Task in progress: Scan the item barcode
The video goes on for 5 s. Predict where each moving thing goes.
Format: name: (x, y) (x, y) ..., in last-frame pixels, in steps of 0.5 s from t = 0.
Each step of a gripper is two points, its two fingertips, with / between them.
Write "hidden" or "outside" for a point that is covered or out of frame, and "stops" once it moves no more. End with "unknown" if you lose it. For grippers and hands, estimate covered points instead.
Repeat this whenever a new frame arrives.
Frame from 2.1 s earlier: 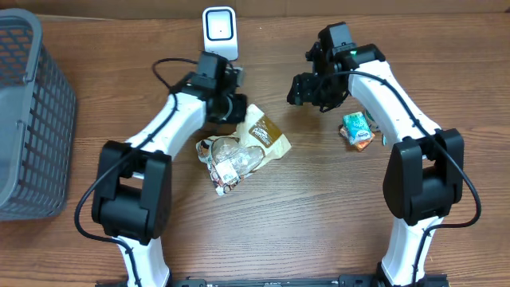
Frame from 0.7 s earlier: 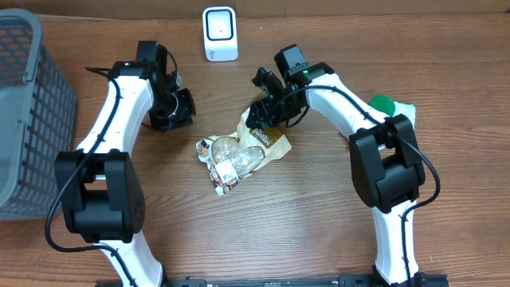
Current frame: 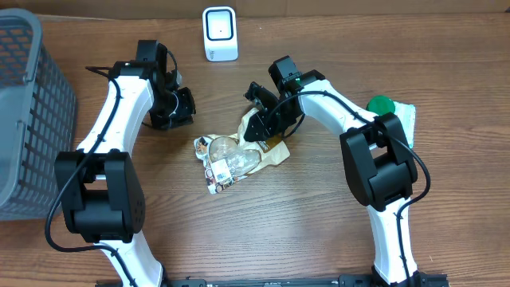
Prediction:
beige and brown snack pouch: (241, 152) (242, 141) (247, 118) (269, 84) (265, 60) (248, 35) (223, 11) (207, 1) (201, 1) (218, 10) (313, 38)
robot's left gripper: (191, 121)/(191, 121) (191, 121)/(191, 121) (187, 121)/(187, 121) (161, 122)/(164, 121) (116, 135)/(150, 118) stops
robot's right gripper: (248, 139)/(256, 134) (253, 140)/(254, 139) (262, 99)/(263, 99) (293, 71)/(294, 71) (298, 49)/(299, 49) outside (250, 3)/(251, 2) (235, 11)/(236, 10) (231, 12)/(233, 11) (229, 24)/(231, 23) (344, 35)/(346, 36)

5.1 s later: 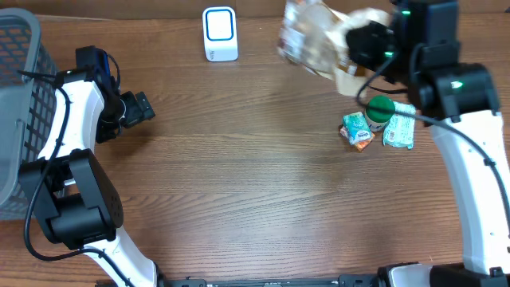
beige and brown snack pouch: (331, 43) (386, 83) (400, 94) (409, 86) (413, 83) stops
robot's right gripper: (360, 43)/(362, 44) (431, 87)/(431, 87) (404, 99)/(419, 124) (390, 91)/(408, 120) (360, 124)/(390, 125) (376, 120)/(417, 121) (372, 134)/(423, 117) (354, 165)/(399, 150) (347, 170)/(387, 157) stops

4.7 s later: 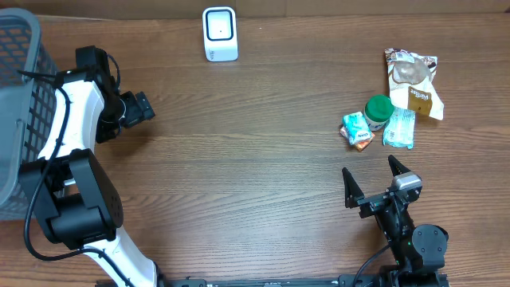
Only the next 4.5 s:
robot's left gripper: (116, 135)/(149, 118) (125, 113)/(163, 99) (148, 94)/(195, 89) (118, 112)/(170, 107) (122, 128)/(174, 136) (136, 155)/(181, 164) (132, 164)/(176, 171) stops

